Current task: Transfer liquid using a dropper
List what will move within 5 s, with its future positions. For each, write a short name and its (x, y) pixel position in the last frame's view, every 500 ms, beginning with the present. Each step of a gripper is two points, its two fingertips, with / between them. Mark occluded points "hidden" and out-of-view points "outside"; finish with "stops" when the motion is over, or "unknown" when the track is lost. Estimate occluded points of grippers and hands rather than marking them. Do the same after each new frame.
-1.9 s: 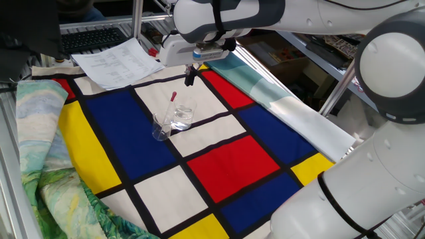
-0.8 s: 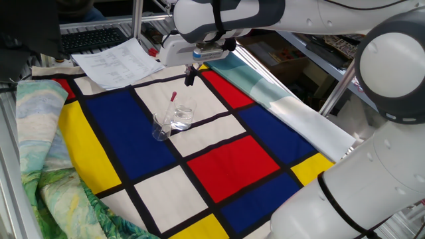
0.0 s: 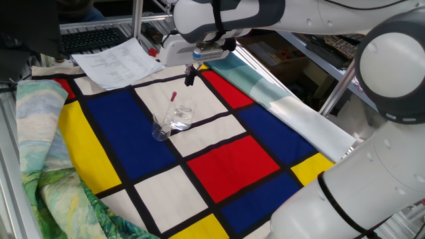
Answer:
gripper: (189, 85)/(189, 85) (190, 85)/(190, 85) (189, 85)/(189, 85) (187, 85)/(187, 85) (182, 84)/(182, 84) (181, 86)/(181, 86) (181, 88)/(181, 88) (180, 88)/(180, 88) (180, 88)/(180, 88) (176, 90)/(176, 90) (171, 93)/(171, 93)

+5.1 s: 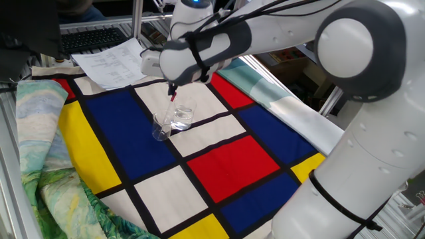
gripper: (171, 94)/(171, 94) (171, 98)/(171, 98) (171, 98)/(171, 98) (171, 98)/(171, 98) (182, 100)/(160, 97) (181, 106)/(156, 101) (180, 106)/(156, 101) (178, 102)/(154, 97) stops

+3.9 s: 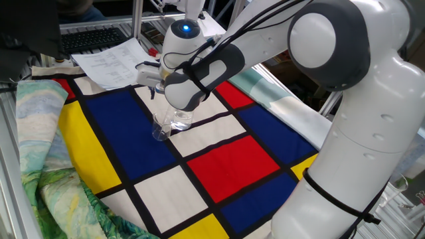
glass dropper with red bulb: (168, 112) (167, 112) (166, 112) (165, 113) (164, 113) (164, 113) (165, 111) (170, 104) (175, 94) (178, 82) (180, 76)
gripper: (178, 102)/(154, 98) (178, 103)/(153, 98) (178, 103)/(153, 98) (178, 103)/(153, 98) (178, 103)/(153, 98) (178, 103)/(153, 98) (167, 101)/(166, 100) (171, 93)/(170, 92) (176, 84)/(175, 84) (179, 70)/(177, 70) (180, 62)/(178, 62)

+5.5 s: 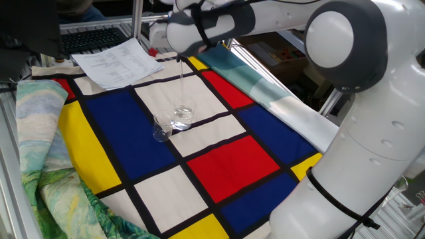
glass dropper with red bulb: (182, 77) (181, 85) (181, 92) (181, 97) (181, 100) (182, 103) (183, 105) (185, 103) stops
gripper: (181, 61)/(180, 61) (179, 66)/(178, 66) (177, 75)/(176, 75) (177, 80)/(175, 80) (179, 86)/(178, 86) (180, 90)/(179, 90) (180, 92)/(178, 93) (180, 92)/(178, 93) (180, 92)/(178, 93) (189, 92)/(169, 93) (190, 93)/(167, 94)

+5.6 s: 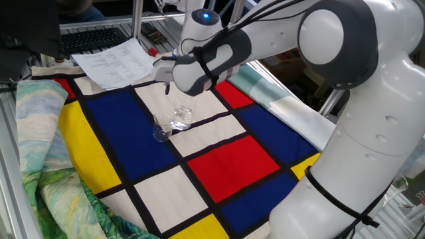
gripper: (192, 94)/(168, 93) (194, 94)/(170, 93) (197, 94)/(173, 93) (198, 93)/(175, 92) (200, 91)/(177, 91) (200, 90)/(177, 89) (200, 88)/(177, 87) (200, 87)/(177, 86) stops

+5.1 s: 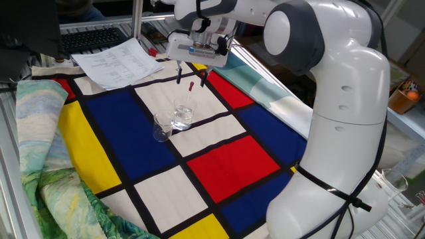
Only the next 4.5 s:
gripper: (201, 86)/(178, 84) (201, 86)/(178, 84) (201, 86)/(178, 84) (192, 85)/(192, 85) (193, 86)/(193, 86) (193, 86)/(193, 86) (193, 86)/(193, 86) (193, 86)/(193, 86) (203, 88)/(181, 85) (202, 89)/(180, 85)

